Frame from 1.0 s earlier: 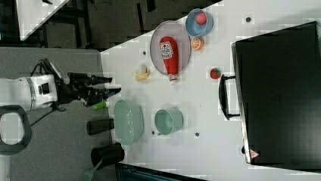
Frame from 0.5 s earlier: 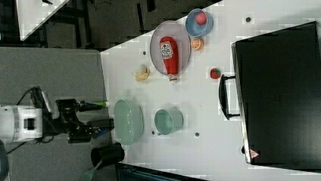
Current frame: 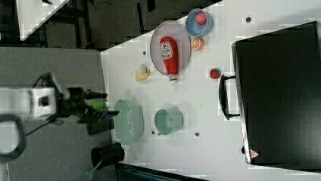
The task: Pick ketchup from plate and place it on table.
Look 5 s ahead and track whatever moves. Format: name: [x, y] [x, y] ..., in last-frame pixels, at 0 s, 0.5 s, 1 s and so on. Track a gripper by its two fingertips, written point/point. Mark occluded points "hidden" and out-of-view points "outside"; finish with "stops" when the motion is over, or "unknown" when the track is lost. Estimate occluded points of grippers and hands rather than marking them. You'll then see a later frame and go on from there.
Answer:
red ketchup bottle: [170, 58] [170, 58] [170, 58] [170, 57] [170, 57] [169, 56] [161, 55] [141, 54] [143, 65] [159, 84] [175, 103]
black robot gripper: [107, 95]/[119, 112] [134, 85]/[143, 95] [161, 76]/[168, 78] [165, 63]/[172, 64] [167, 61]/[175, 61] [169, 58]/[177, 57] [163, 57]/[171, 55] [144, 57]/[153, 55] [147, 68]/[156, 68] [162, 86]/[171, 88] [177, 104]/[186, 108]

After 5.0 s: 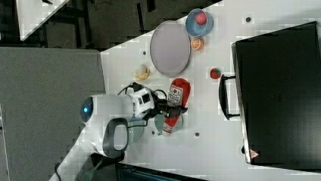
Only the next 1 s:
red ketchup bottle: [176, 104] [185, 109] [192, 110]

